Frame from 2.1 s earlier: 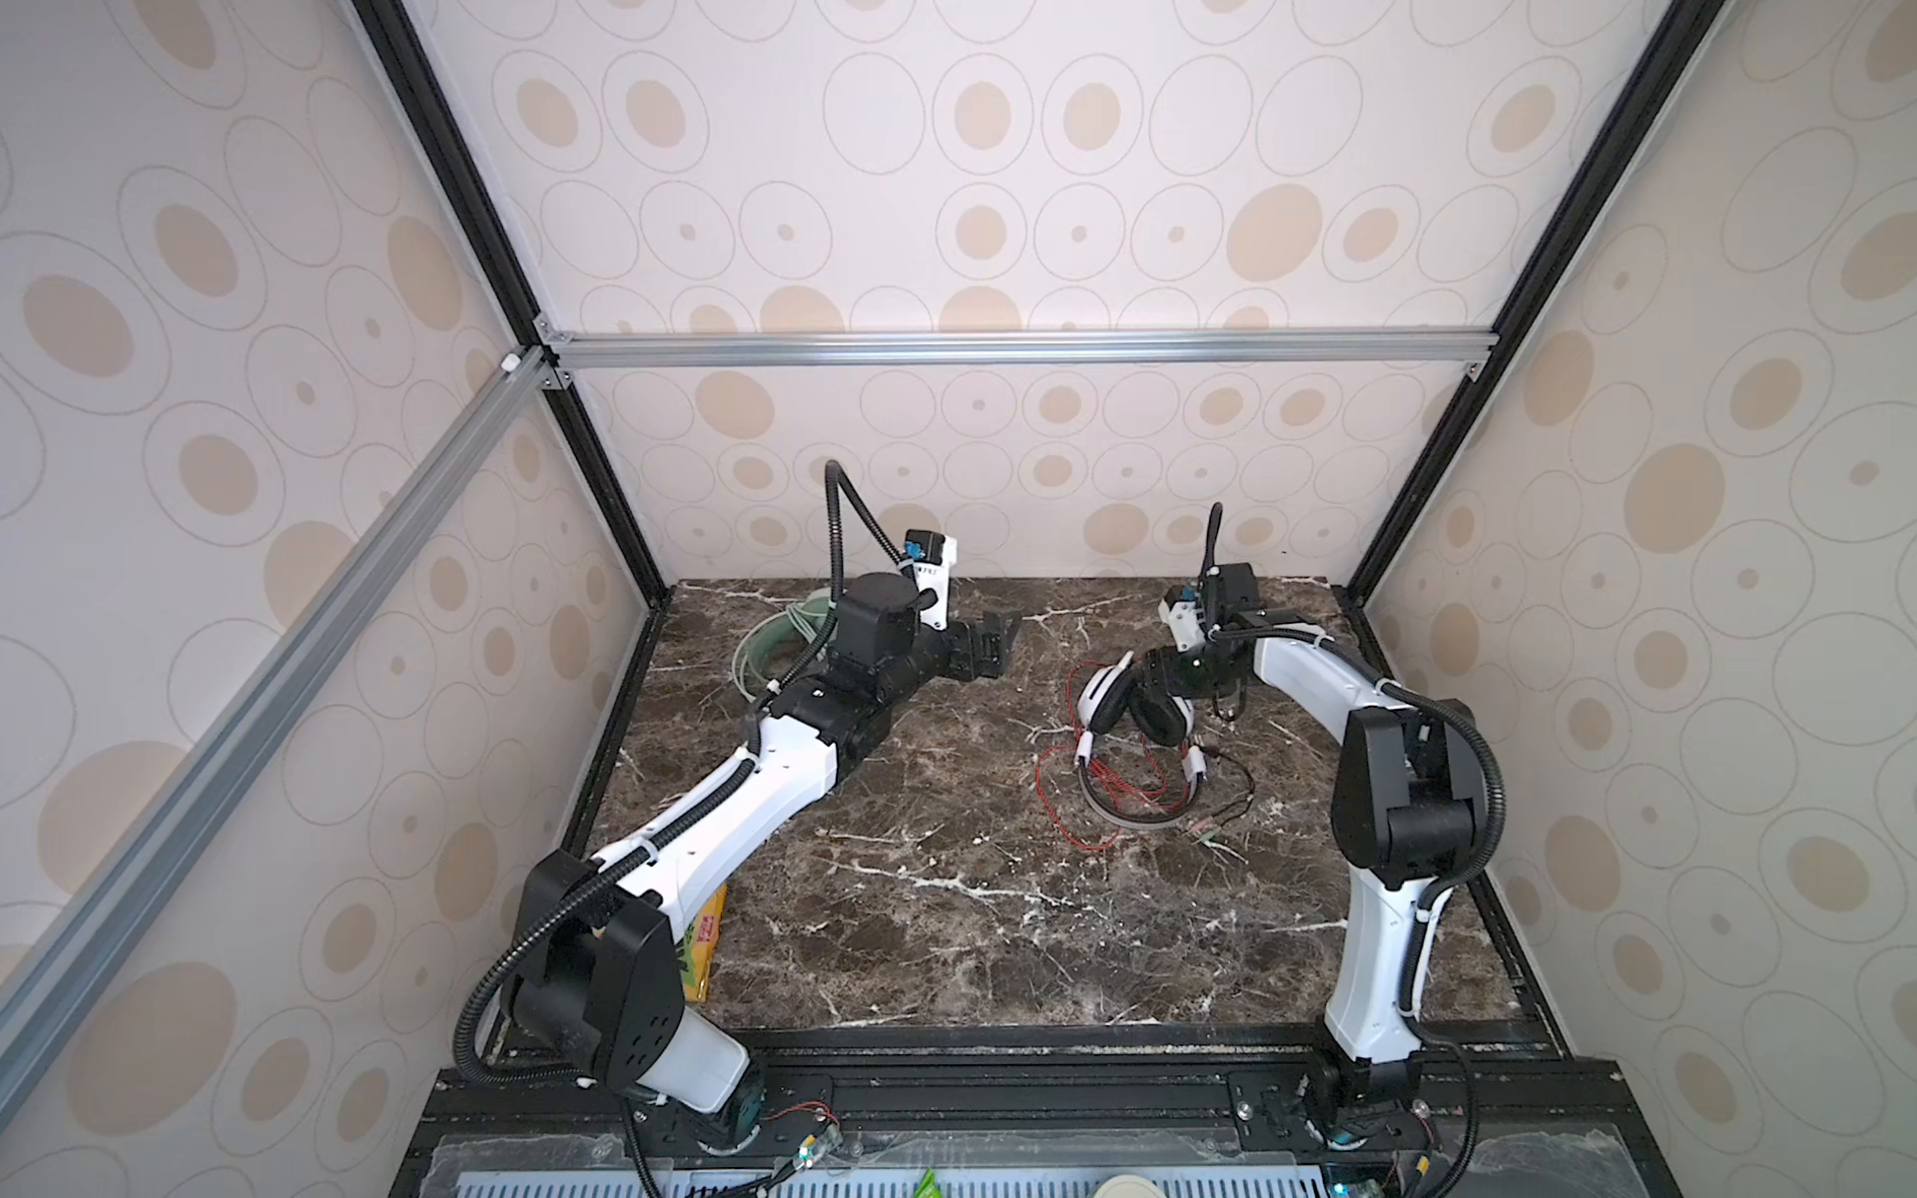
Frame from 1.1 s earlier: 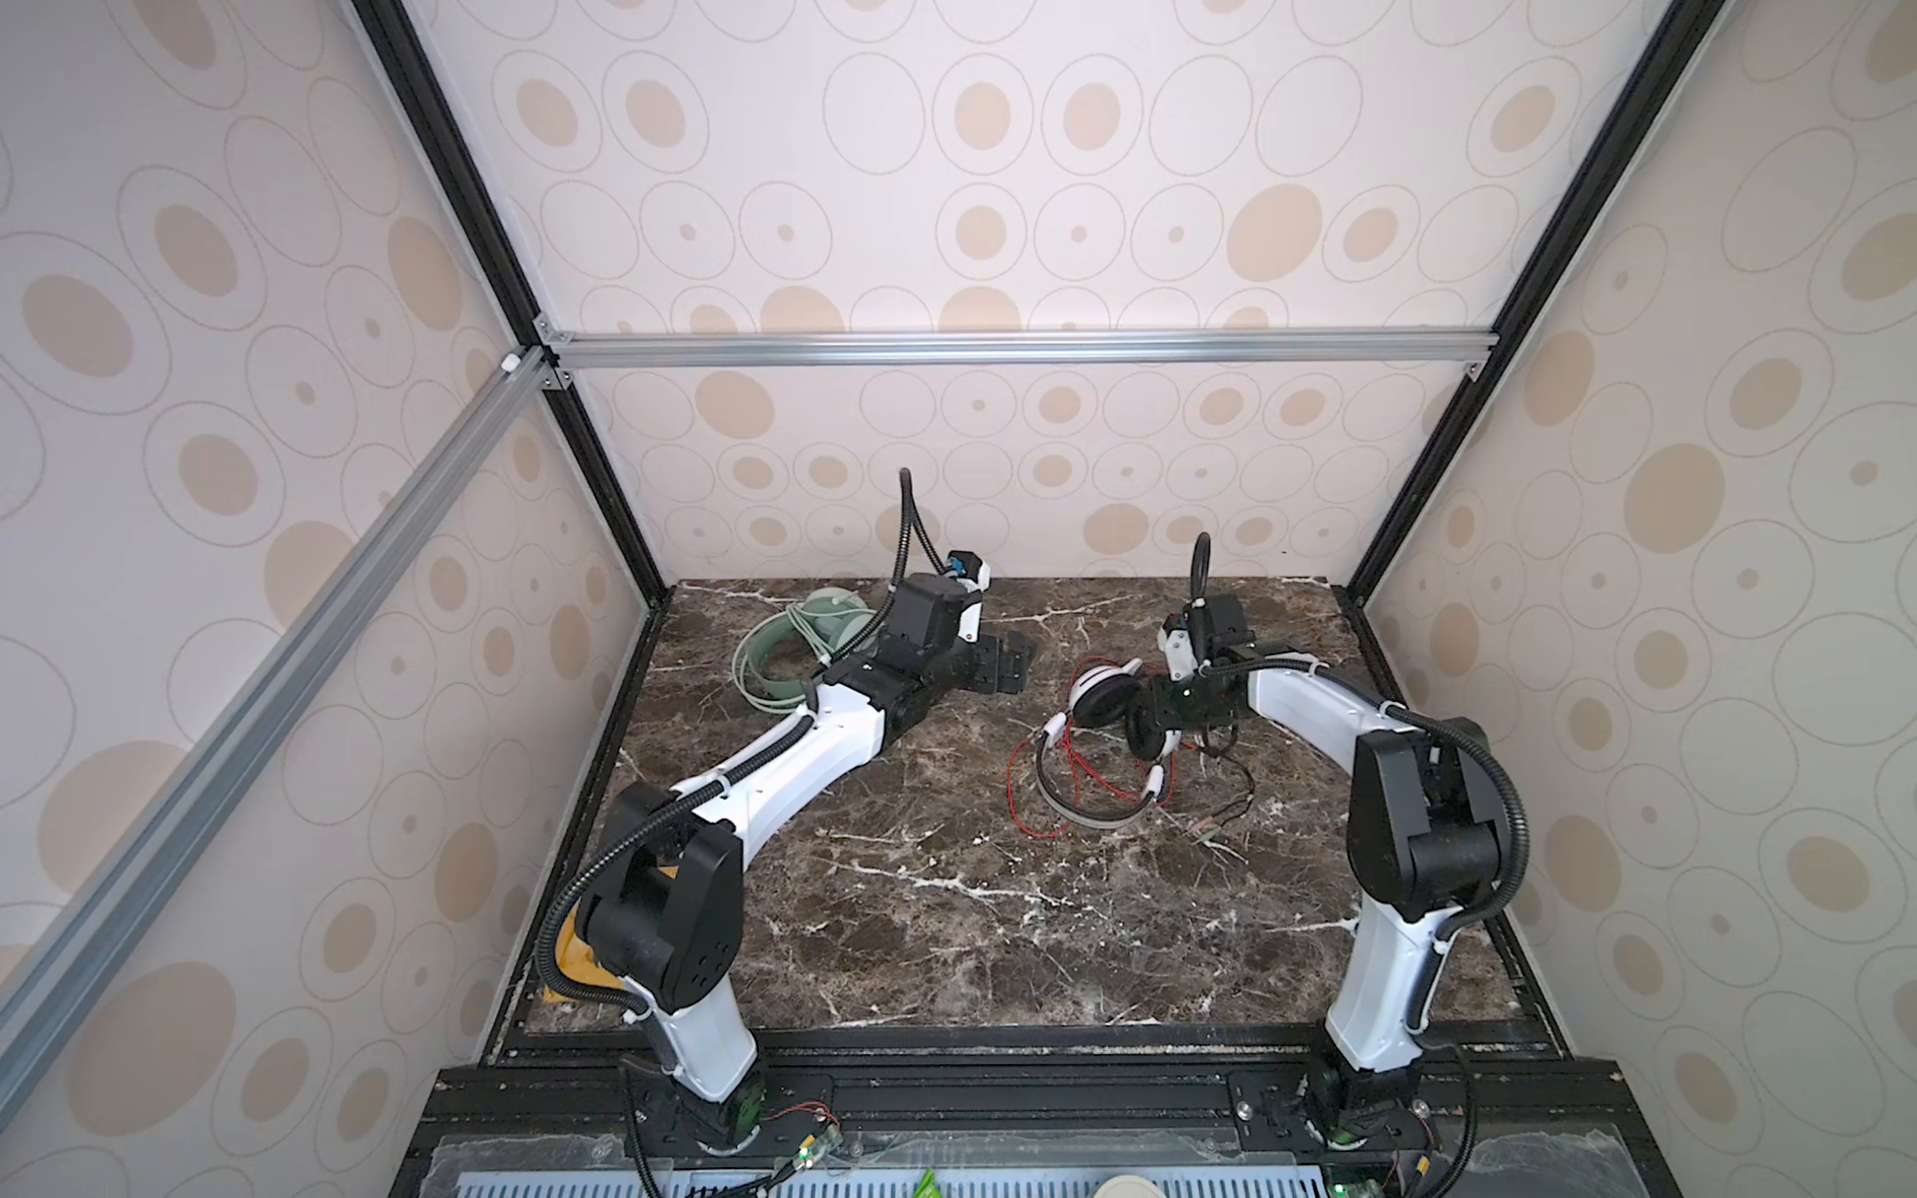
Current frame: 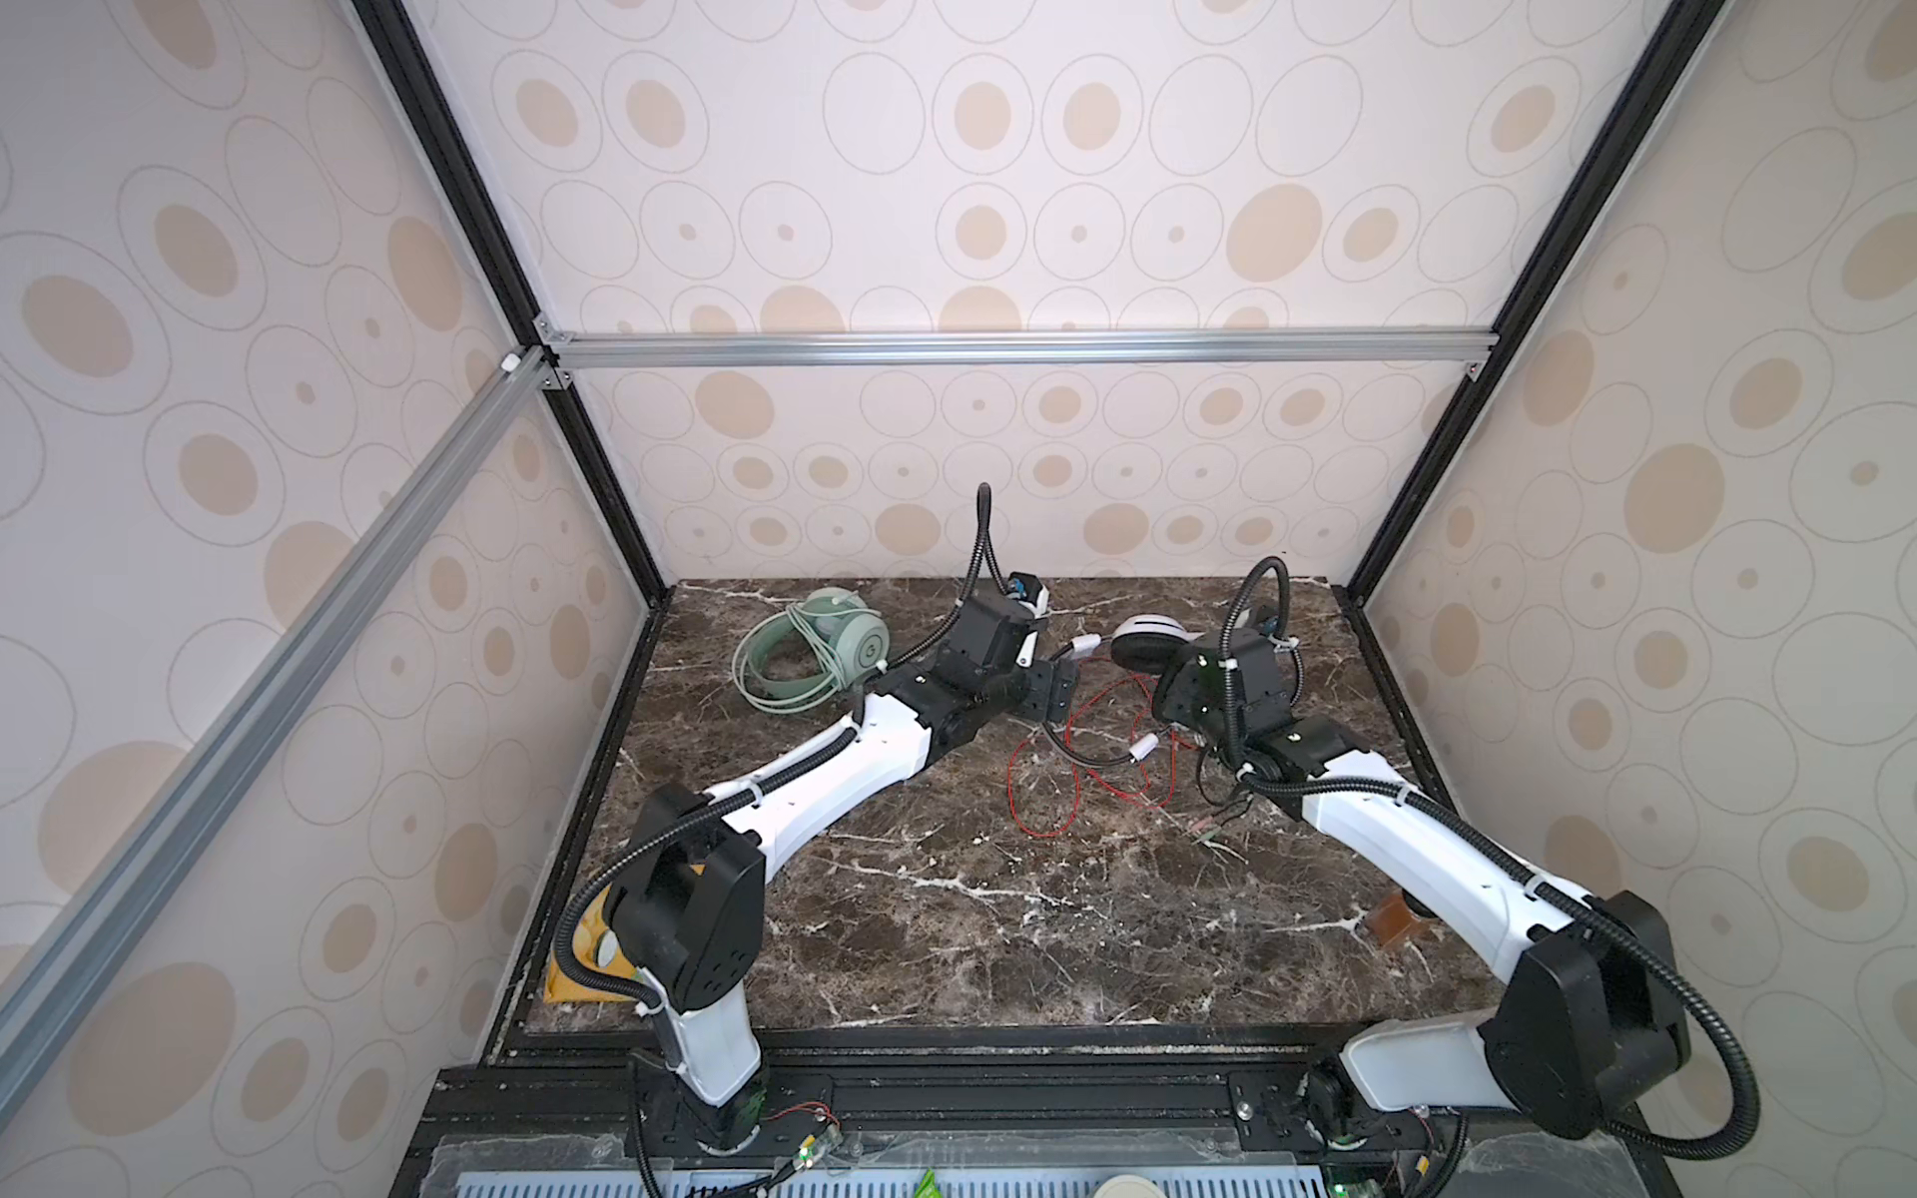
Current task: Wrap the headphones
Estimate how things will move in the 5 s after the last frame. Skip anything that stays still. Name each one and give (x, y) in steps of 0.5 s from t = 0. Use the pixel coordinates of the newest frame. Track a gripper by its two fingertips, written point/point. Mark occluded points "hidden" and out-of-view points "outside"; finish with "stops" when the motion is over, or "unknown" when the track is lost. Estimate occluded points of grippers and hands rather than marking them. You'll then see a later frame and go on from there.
white and black headphones: (1120, 683) (1105, 677) (1099, 671) (1125, 648) (1135, 633) (1118, 627) (1101, 634) (1082, 662) (1047, 663) (1013, 665) (987, 670)
robot's left gripper: (1011, 661)/(1076, 677) (1023, 687)/(1086, 703) (1023, 690)/(1085, 704) (1022, 691)/(1086, 703) (1024, 699)/(1086, 686) (1012, 713)/(1057, 687) (1038, 700)/(1049, 693) (1018, 700)/(1021, 698) (974, 690)/(978, 689) (916, 688)/(921, 686) (872, 710)/(877, 708)
robot's right gripper: (1183, 673)/(1210, 685) (1159, 664)/(1188, 672) (1149, 657)/(1180, 662) (1178, 641)/(1211, 649) (1196, 631)/(1228, 644) (1168, 632)/(1199, 645) (1153, 629)/(1186, 640) (1130, 636)/(1196, 644) (1243, 673)/(1295, 689) (1168, 754)/(1206, 769) (1155, 741)/(1189, 756)

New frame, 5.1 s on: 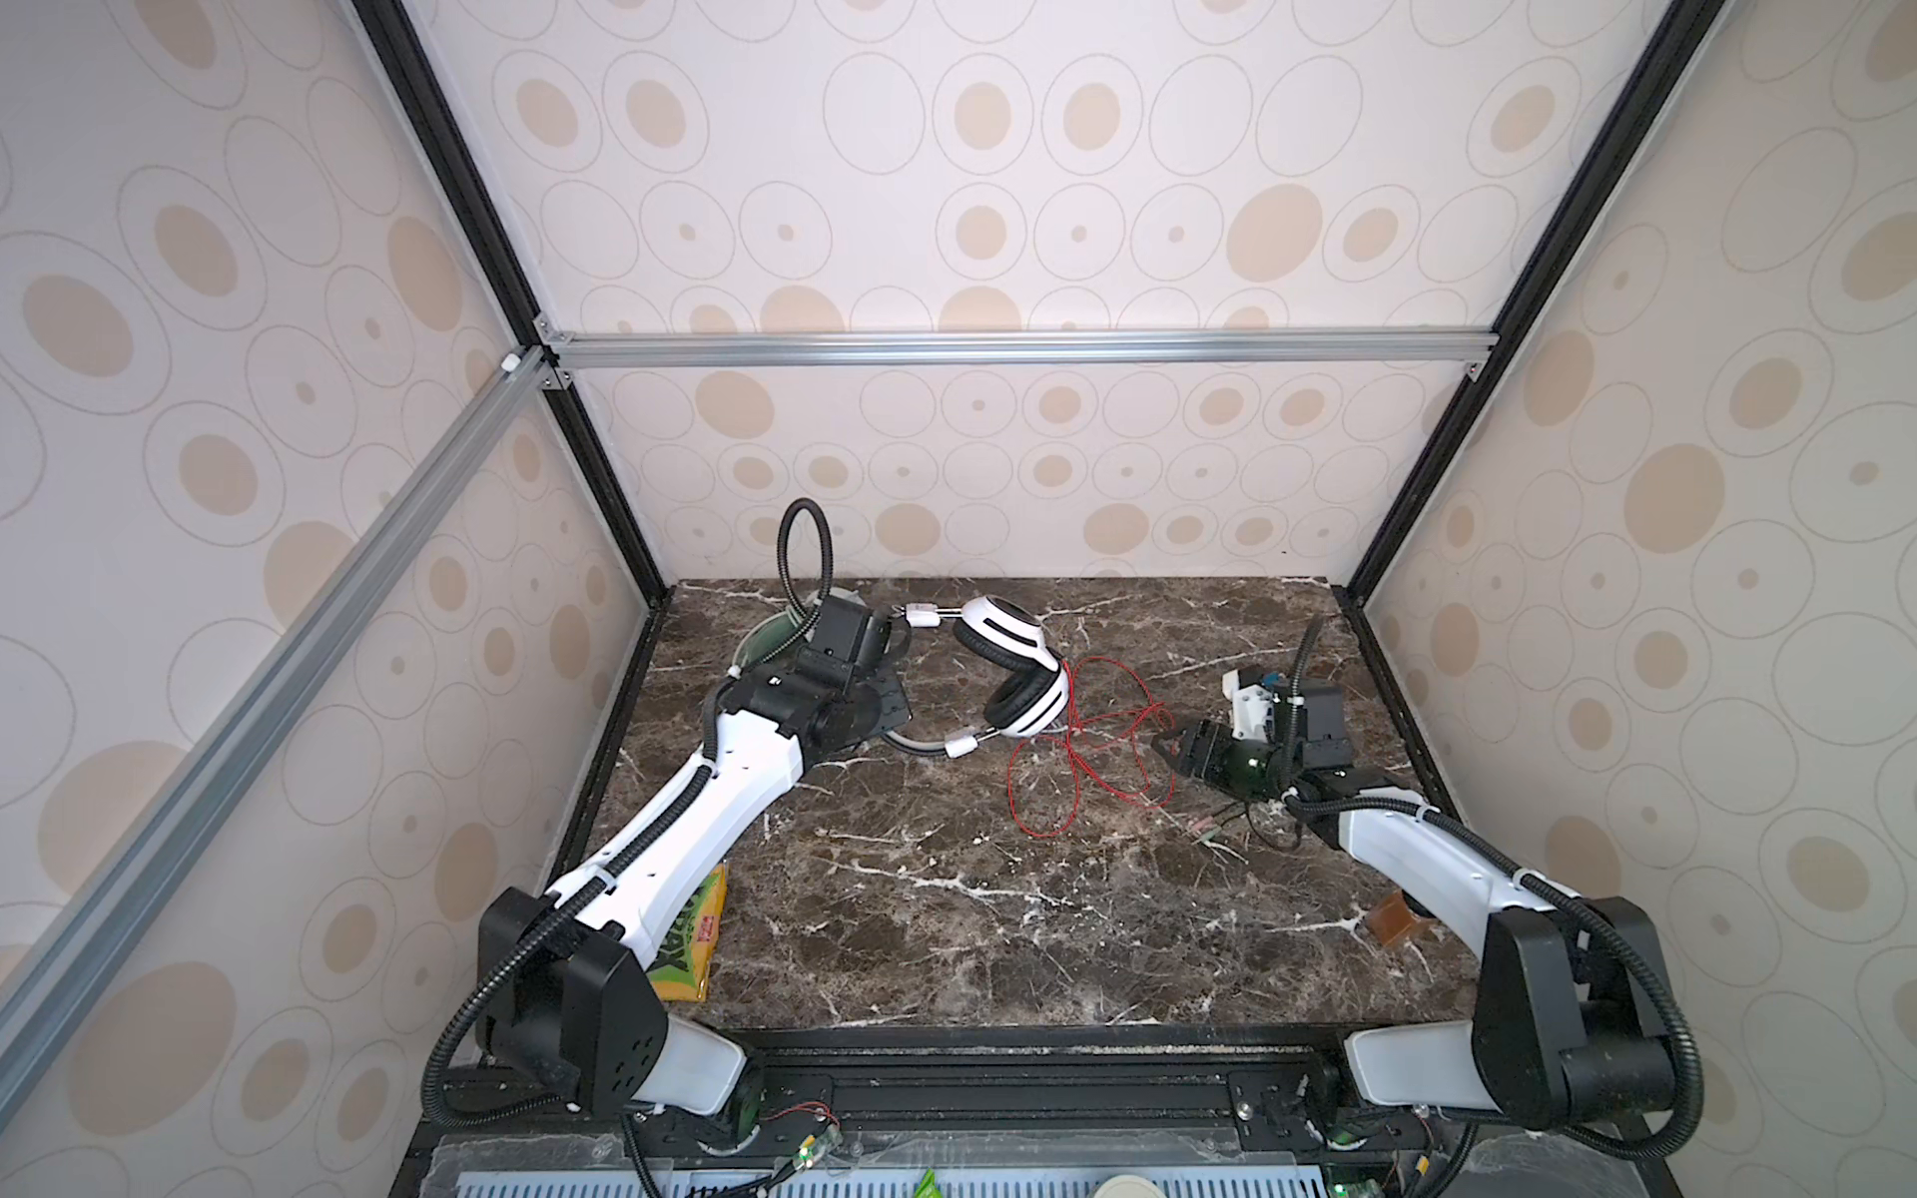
white and black headphones: (982, 671) (989, 668) (963, 636) (898, 584) (896, 556) (893, 527) (897, 521) (905, 523) (906, 545) stops
red headphone cable: (1093, 755) (1093, 754) (1090, 749) (1074, 738) (1066, 728) stops
robot's left gripper: (874, 706)/(879, 704) (883, 711)/(887, 709) (853, 685)/(858, 683) (806, 650)/(810, 646) (799, 611)/(804, 607) (796, 597)/(800, 593) (806, 597)/(810, 593) (818, 596)/(822, 592) (815, 618)/(820, 614) stops
robot's right gripper: (1156, 740)/(1190, 755) (1137, 740)/(1177, 745) (1128, 735)/(1170, 733) (1105, 723)/(1144, 724) (1028, 715)/(1050, 713) (1041, 752)/(1058, 751) (1044, 764)/(1055, 762) (1038, 782)/(1049, 778) (1079, 758)/(1088, 751) (1060, 774)/(1092, 755) (1022, 740)/(1048, 719)

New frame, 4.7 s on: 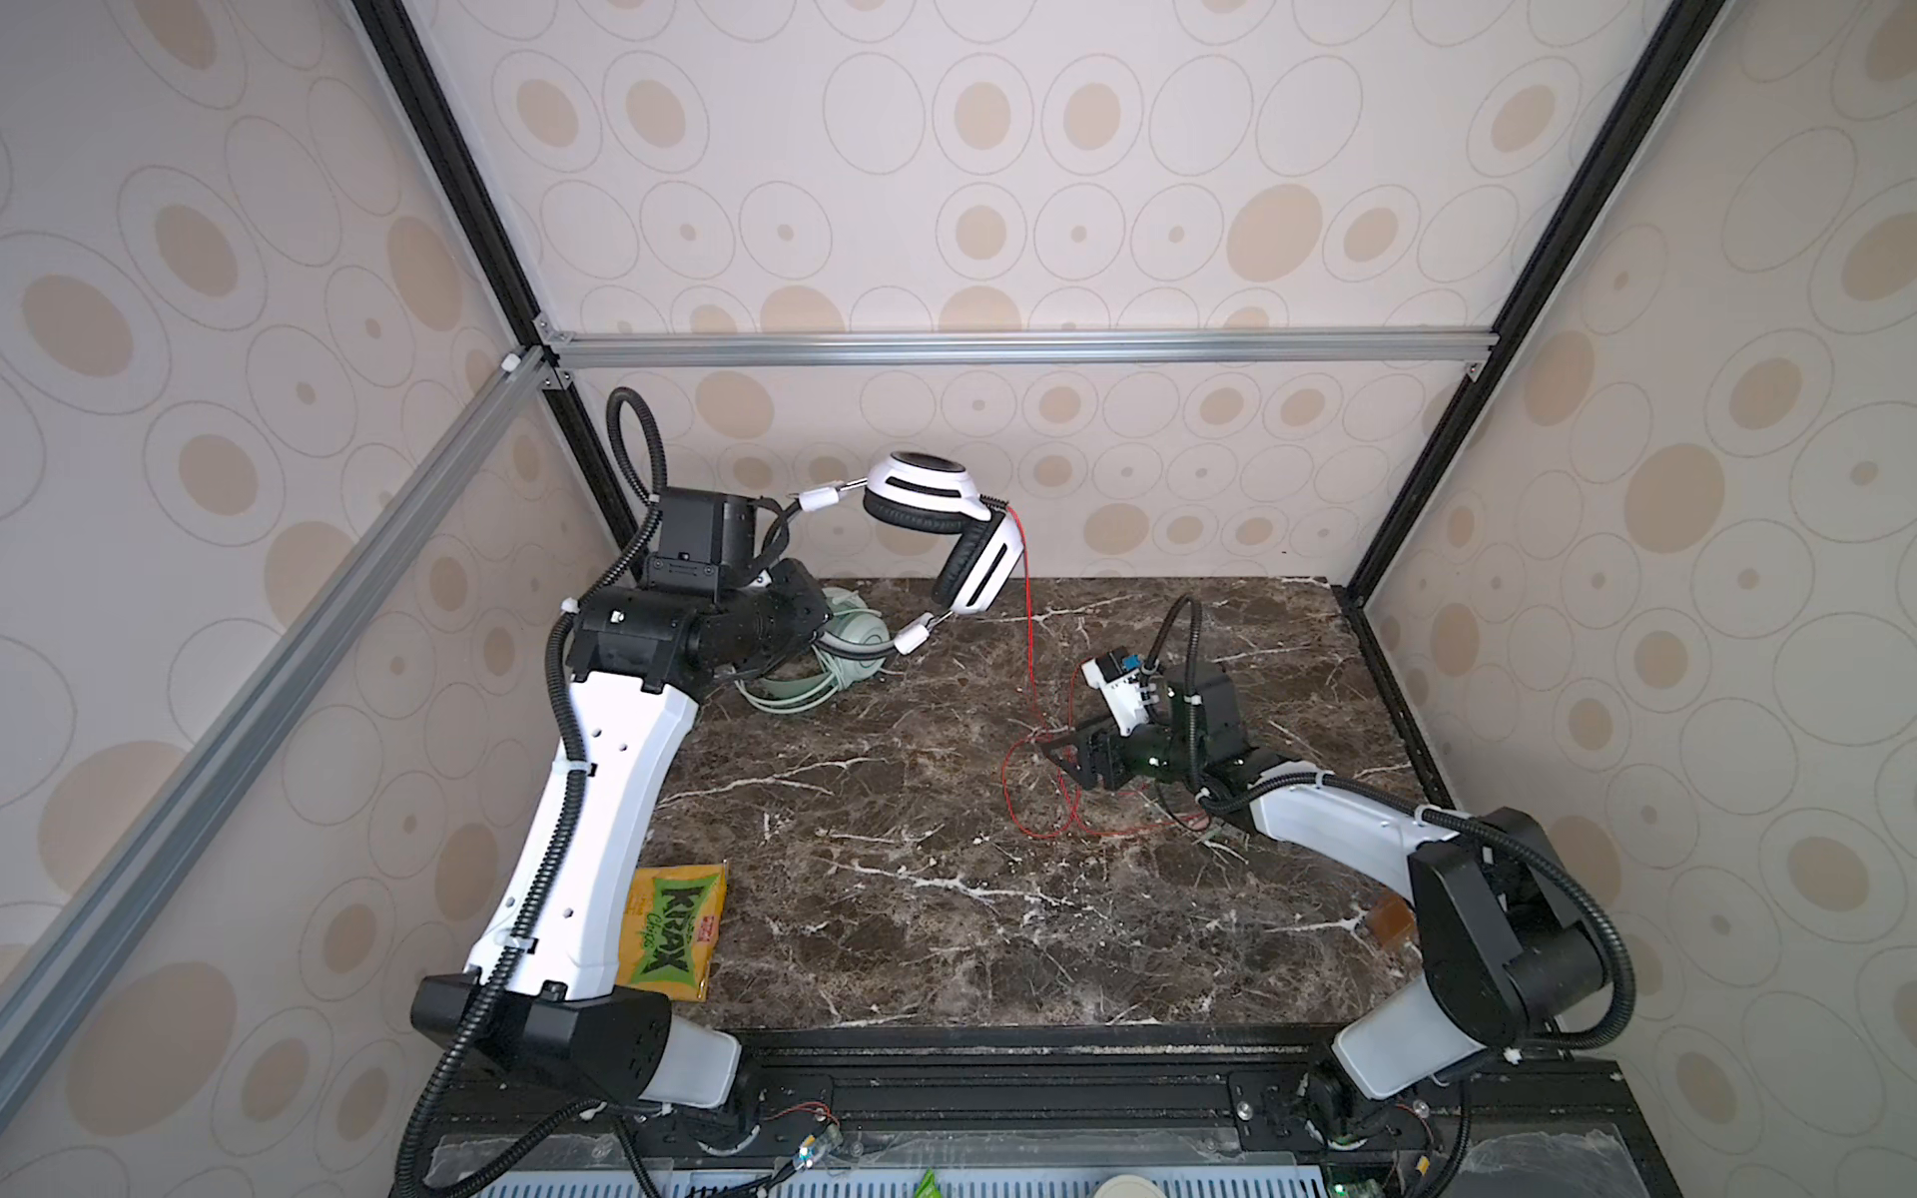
white and black headphones: (911, 548) (912, 548) (920, 566) (936, 611) (969, 645) (999, 661) (1020, 686) (1042, 699) (1063, 704) (1077, 697) (1037, 647)
red headphone cable: (1060, 728) (1062, 728) (1065, 733) (1069, 746) (1076, 757) (1078, 763) (1083, 718) (1089, 715) (1095, 740) (1100, 761) (1078, 746)
robot's left gripper: (819, 617)/(823, 613) (823, 618)/(827, 614) (825, 622)/(829, 618) (797, 678)/(801, 676) (872, 659)/(877, 657) (891, 682)/(896, 682) (916, 680)/(921, 680) (939, 681)/(944, 682) (974, 677)/(979, 677) (992, 683)/(996, 684) (925, 645)/(929, 644)
robot's right gripper: (1044, 749)/(1075, 729) (1017, 736)/(1043, 715) (1028, 726)/(1028, 725) (1128, 745)/(1129, 744) (1100, 767)/(1100, 766) (1057, 686)/(1058, 685) (1061, 539)/(1062, 538) (1074, 550)/(1075, 549) (1105, 574)/(1105, 573) (1083, 654)/(1104, 646) (1109, 722)/(1130, 720)

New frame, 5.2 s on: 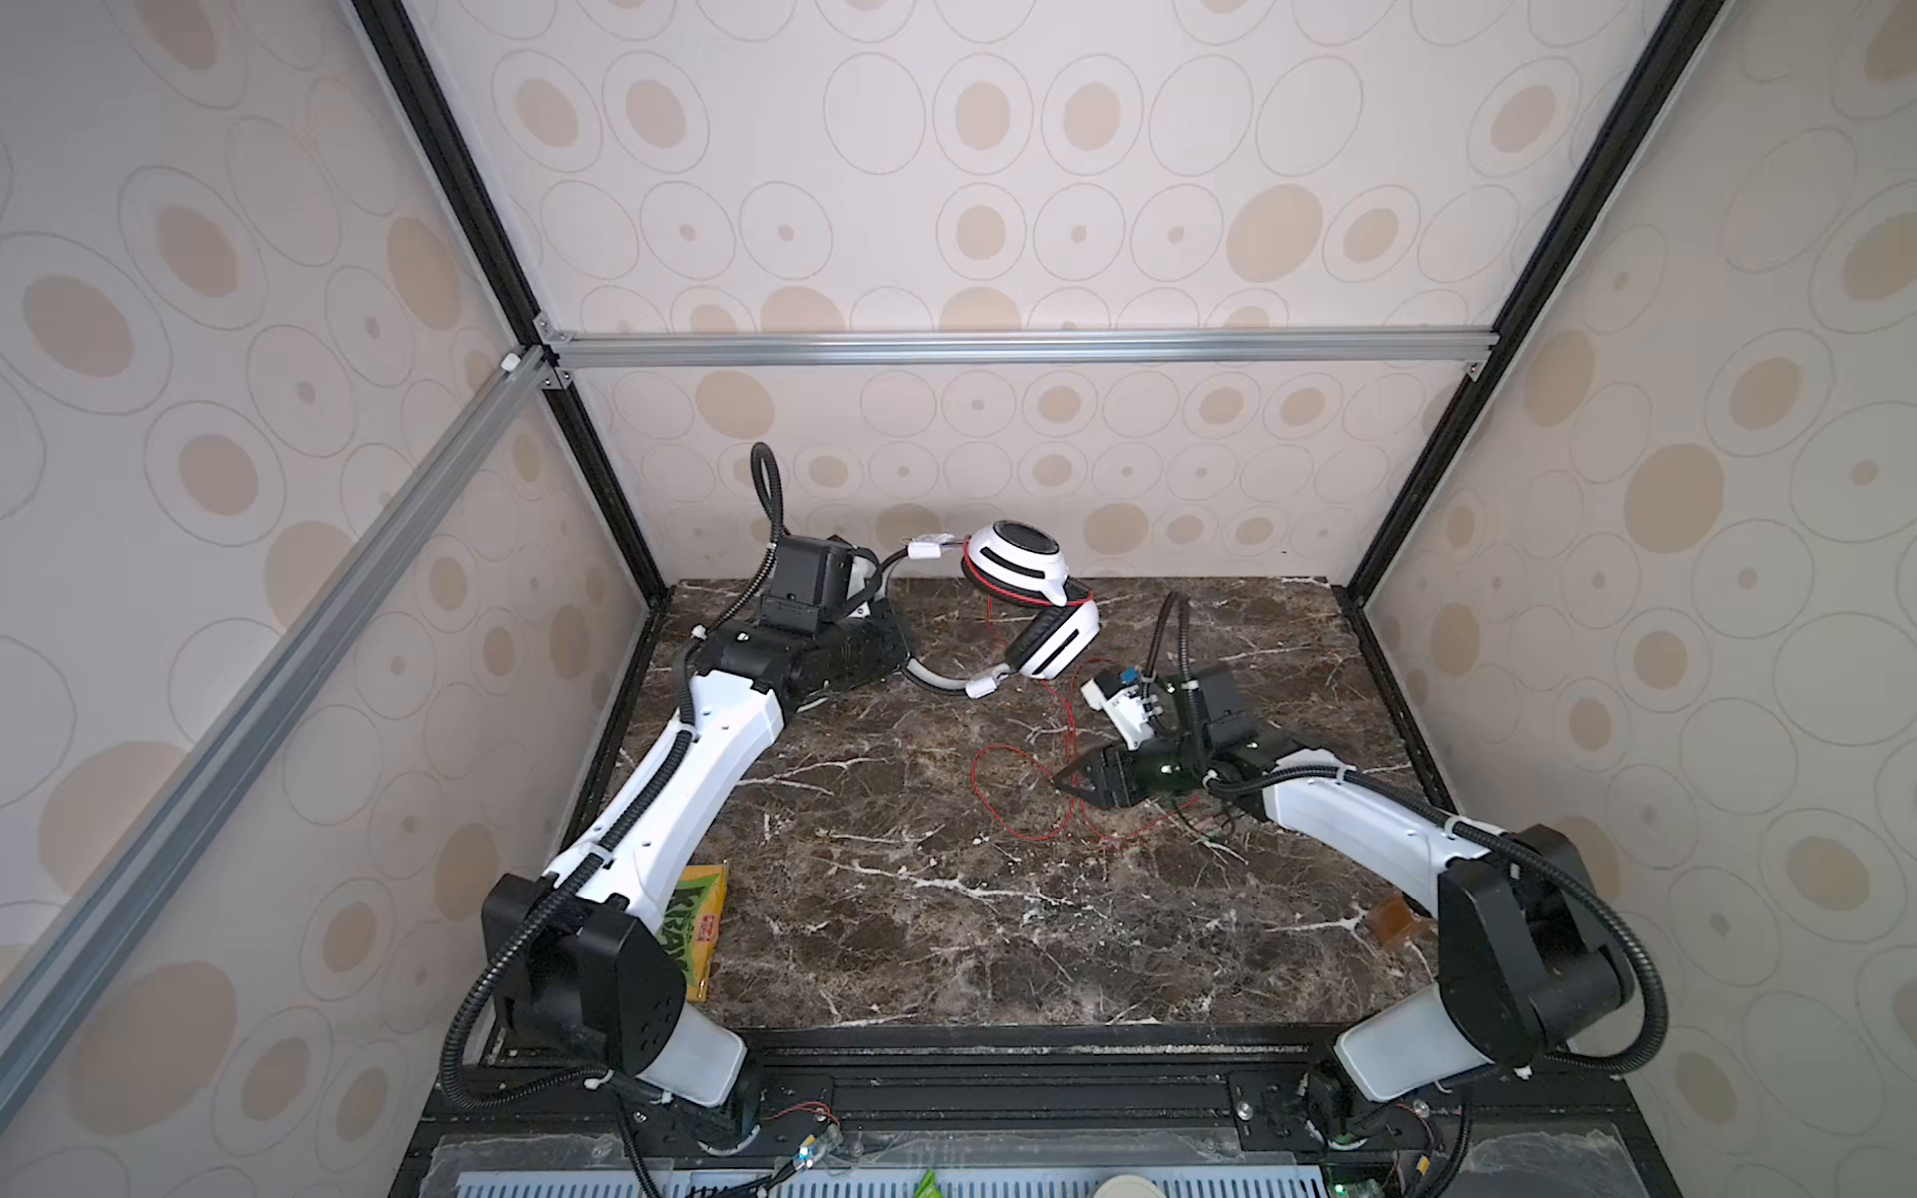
white and black headphones: (997, 608) (997, 574) (984, 567) (962, 559) (925, 557) (913, 587) (927, 632) (982, 725) (1018, 753) (1042, 740) (1002, 647)
robot's left gripper: (914, 642)/(918, 640) (911, 604)/(915, 602) (899, 611)/(904, 609) (882, 610)/(886, 607) (843, 612)/(847, 609) (783, 623)/(788, 621) (798, 652)/(803, 650) (871, 695)/(876, 696) (915, 724)/(920, 726) (936, 710)/(941, 711) (867, 643)/(872, 641)
robot's right gripper: (1058, 778)/(1081, 767) (1053, 803)/(1077, 791) (1047, 812)/(1066, 803) (1062, 839)/(1063, 839) (1061, 880)/(1061, 879) (1079, 871)/(1080, 871) (1078, 783)/(1078, 782) (1085, 680)/(1086, 680) (1099, 630)/(1100, 630) (1061, 654)/(1064, 652) (1074, 724)/(1097, 716)

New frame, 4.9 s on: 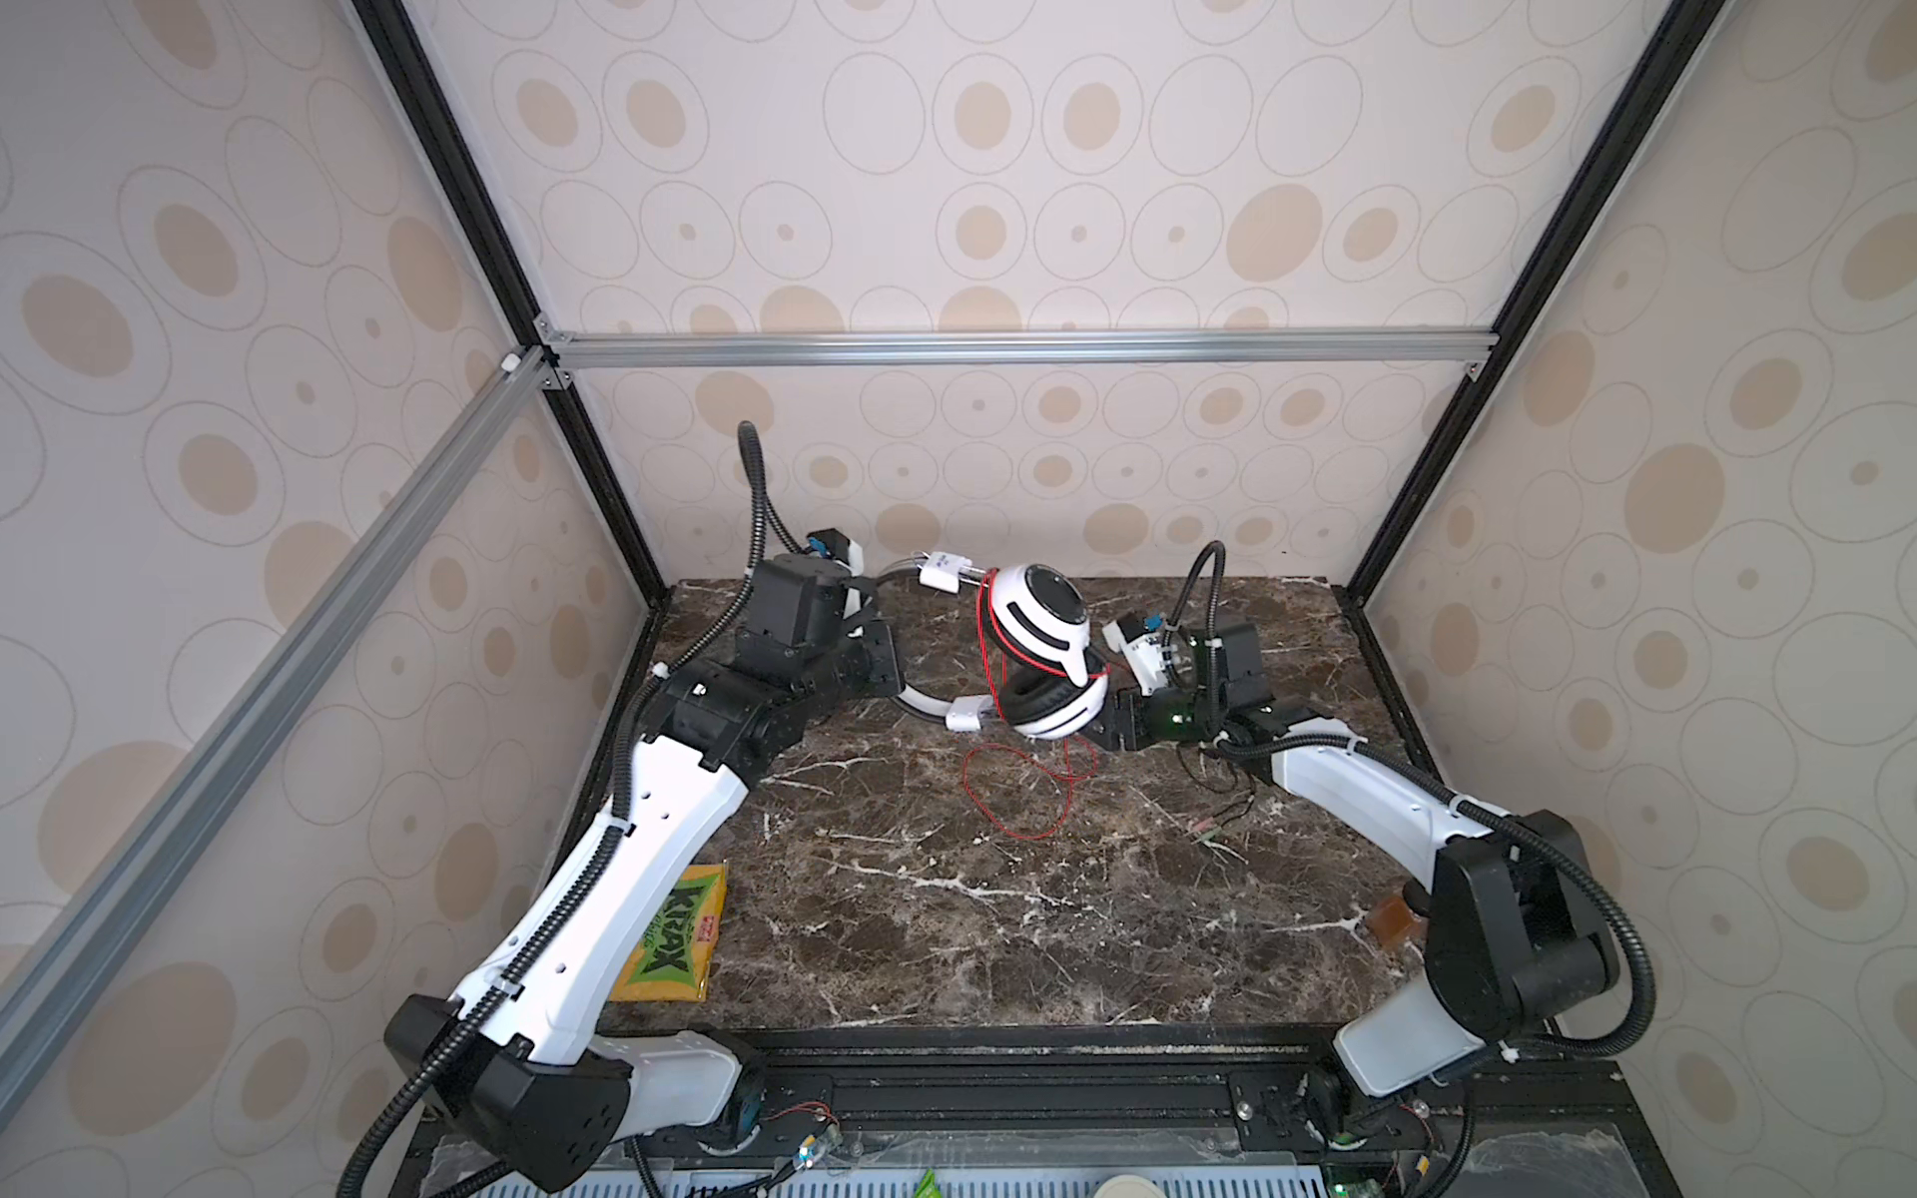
white and black headphones: (1009, 650) (982, 638) (973, 635) (964, 620) (953, 614) (912, 582) (869, 576) (859, 607) (930, 665) (994, 732) (1021, 764)
red headphone cable: (1039, 728) (1027, 725) (1021, 719) (1012, 716) (1004, 718) (993, 708) (981, 717) (988, 739) (1020, 759) (1045, 757) (1060, 761)
robot's left gripper: (892, 643)/(897, 643) (867, 651)/(872, 650) (860, 652)/(865, 650) (857, 642)/(862, 640) (854, 640)/(859, 638) (823, 629)/(828, 627) (801, 630)/(805, 627) (753, 661)/(758, 658) (808, 681)/(813, 679) (880, 705)/(885, 706) (908, 723)/(914, 725)
robot's right gripper: (1063, 716)/(1085, 708) (1069, 743)/(1093, 736) (1045, 722)/(1073, 711) (1033, 710)/(1061, 691) (1021, 701)/(1041, 685) (1035, 760)/(1035, 759) (1014, 814)/(1014, 813) (1021, 830)/(1021, 829) (1033, 754)/(1033, 753) (1086, 676)/(1086, 675) (1097, 660)/(1097, 659)

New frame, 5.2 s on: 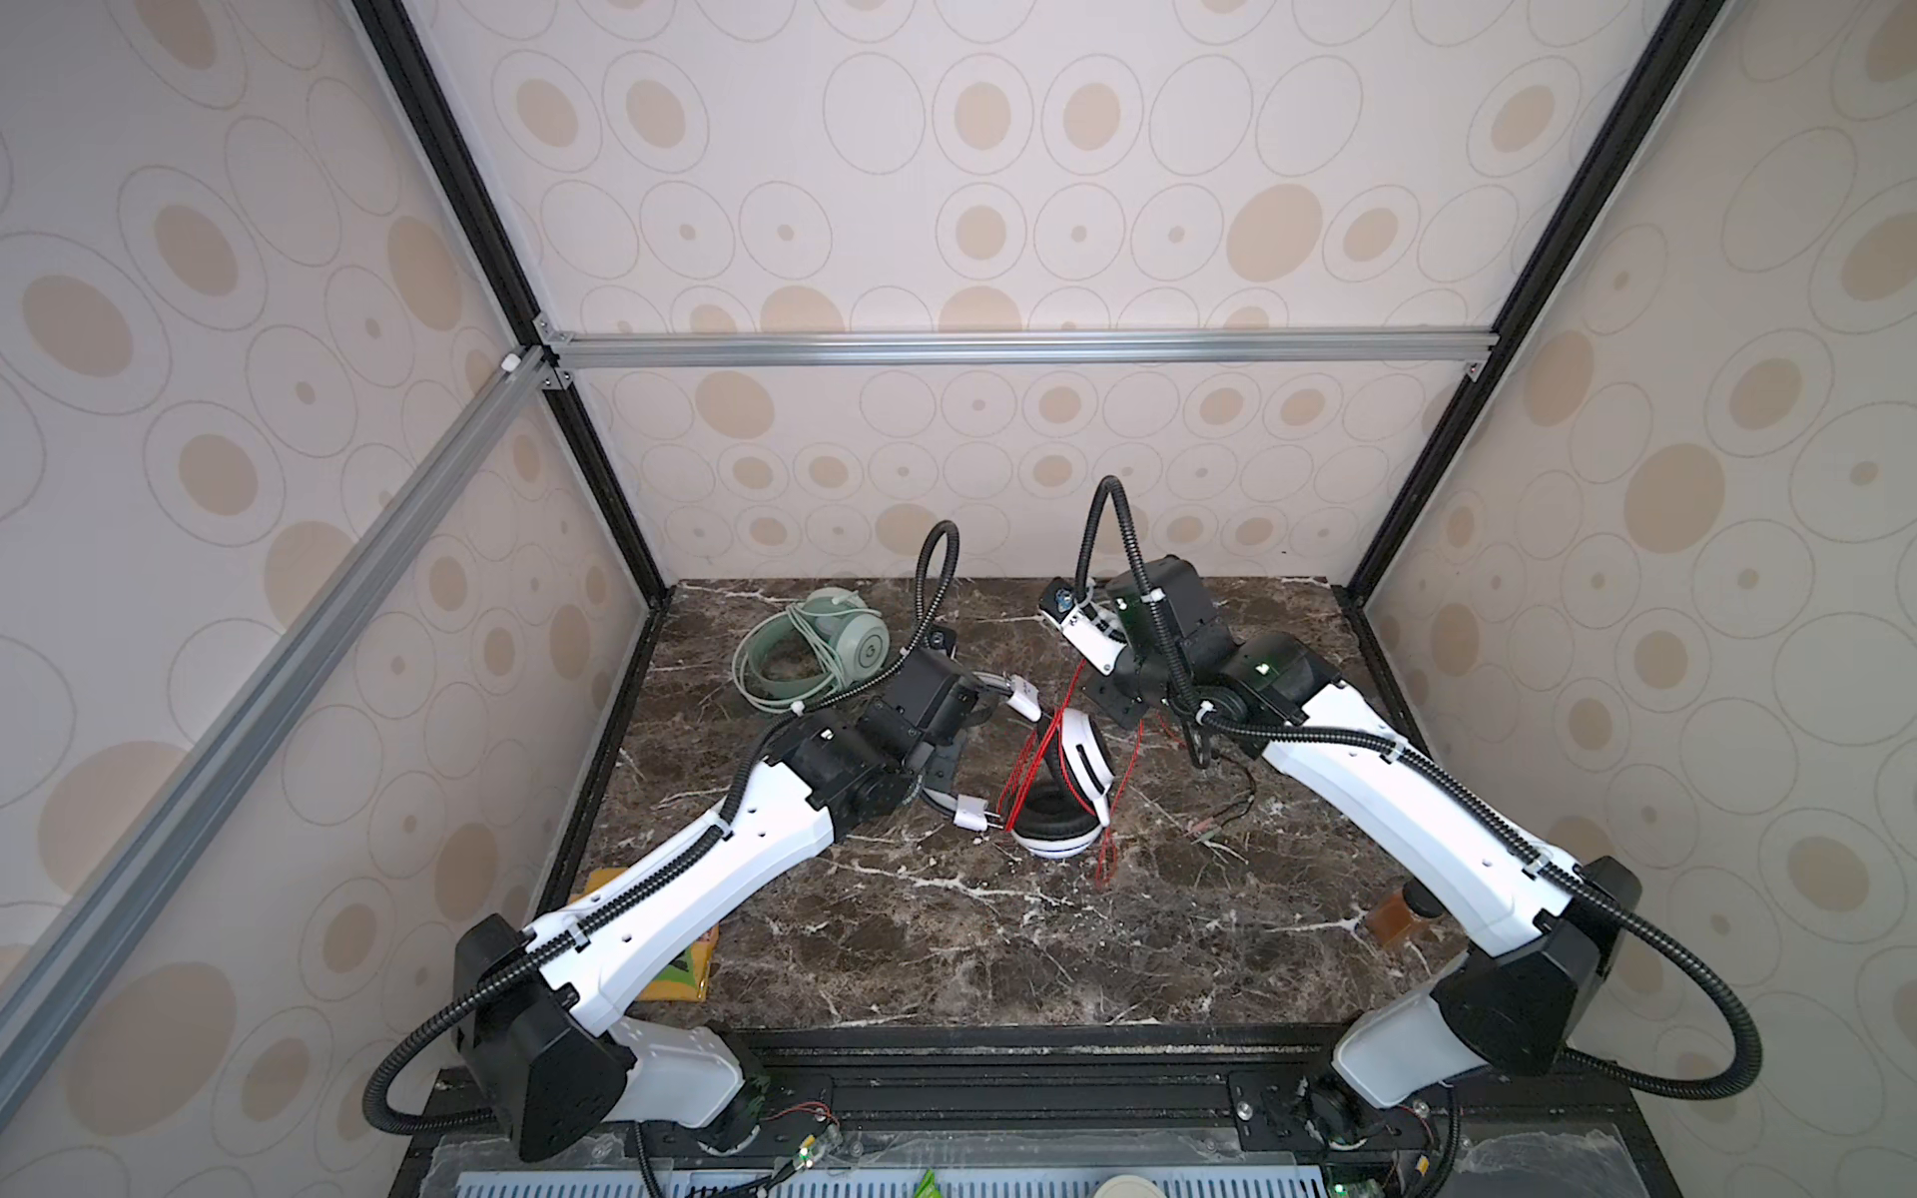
white and black headphones: (1030, 773) (1044, 769) (1017, 734) (934, 630) (905, 623) (875, 620) stops
red headphone cable: (1066, 764) (1071, 766) (1047, 751) (988, 711) (944, 704) (923, 695) (915, 699) stops
robot's left gripper: (919, 727)/(924, 728) (940, 734)/(946, 736) (911, 695)/(916, 696) (825, 643)/(830, 641) (812, 644)/(816, 642) (791, 646)/(795, 644) stops
robot's right gripper: (1095, 655)/(1096, 654) (1058, 670)/(1063, 664) (1039, 720)/(1049, 710) (1058, 779)/(1076, 770) (1015, 812)/(1035, 797) (933, 781)/(954, 766) (892, 773)/(910, 760) (894, 828)/(909, 818) (920, 794)/(939, 786) (910, 801)/(929, 787) (878, 820)/(898, 802)

